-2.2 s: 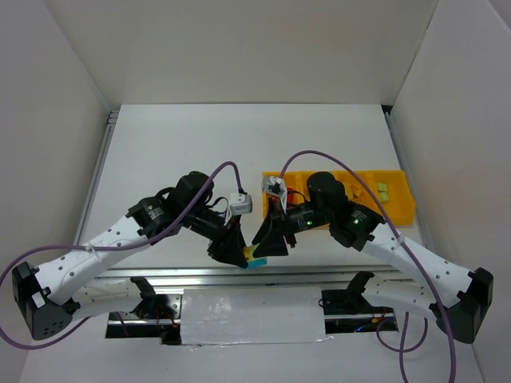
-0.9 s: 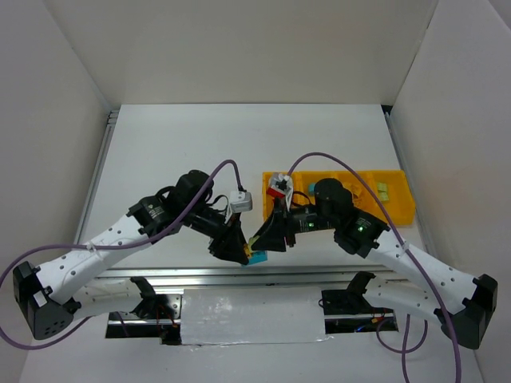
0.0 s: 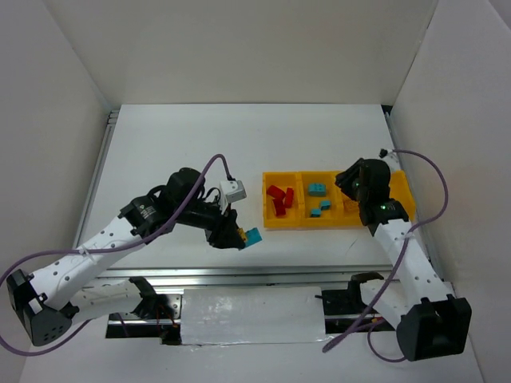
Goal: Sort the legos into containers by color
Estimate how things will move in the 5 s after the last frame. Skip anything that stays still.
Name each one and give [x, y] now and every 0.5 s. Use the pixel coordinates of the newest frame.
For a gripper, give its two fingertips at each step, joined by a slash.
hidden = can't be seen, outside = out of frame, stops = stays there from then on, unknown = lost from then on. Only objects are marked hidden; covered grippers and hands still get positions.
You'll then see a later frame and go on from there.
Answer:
yellow lego brick: [241, 235] [240, 234] [240, 235] [242, 233] [245, 232] [247, 231] [247, 230] [246, 229] [242, 223] [230, 206] [225, 200]
robot's left gripper: [242, 236]/[245, 245] [239, 236]/[242, 245] [240, 237]/[243, 246] [242, 235]/[245, 243] [247, 234]/[249, 243] [252, 234]/[252, 243] [251, 236]/[251, 245] [250, 235]/[250, 244] [247, 222]/[248, 231] [228, 197]/[236, 203] [224, 202]/[232, 208]
robot's right gripper: [338, 176]/[346, 182] [386, 184]/[392, 193] [389, 186]/[400, 206] [337, 154]/[359, 170] [266, 234]/[269, 217] [260, 250]/[254, 230] [255, 237]/[253, 228] [254, 240]/[252, 230] [257, 237]/[256, 229] [309, 184]/[318, 187] [326, 180]/[335, 185]

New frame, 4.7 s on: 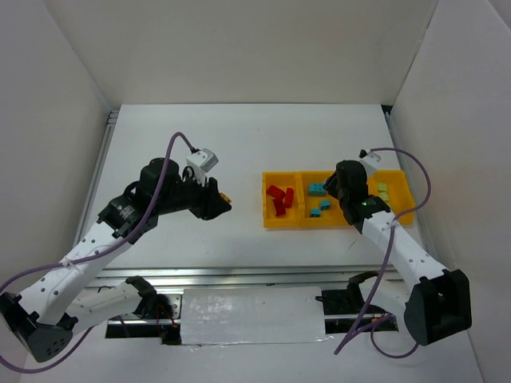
yellow lego brick: [224, 198] [226, 201] [230, 207] [239, 227] [237, 222] [241, 227] [241, 227] [242, 222] [290, 205] [345, 186] [359, 189]
robot's left gripper: [223, 200]/[231, 206] [225, 203]/[233, 210] [230, 208]/[236, 215] [244, 231]/[244, 239] [237, 222]/[242, 232] [241, 223]/[245, 235] [242, 225]/[245, 237] [233, 211]/[246, 239] [206, 199]/[230, 217] [178, 199]/[206, 208] [140, 186]/[171, 181]
robot's right gripper: [329, 180]/[338, 185] [320, 181]/[332, 187] [306, 178]/[328, 188] [258, 213]/[267, 202] [248, 222]/[259, 226] [241, 219]/[251, 226] [236, 228]/[239, 231] [240, 225]/[243, 227] [320, 183]/[325, 188] [360, 184]/[371, 200] [353, 165]/[375, 183]

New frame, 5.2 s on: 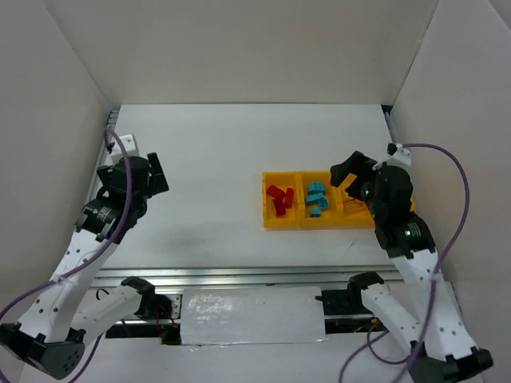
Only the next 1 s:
robot's left gripper: [125, 183]/[157, 175] [89, 203]/[122, 190] [78, 226]/[111, 214]
robot's right gripper: [335, 167]/[361, 179] [390, 203]/[420, 204] [402, 227]/[433, 227]

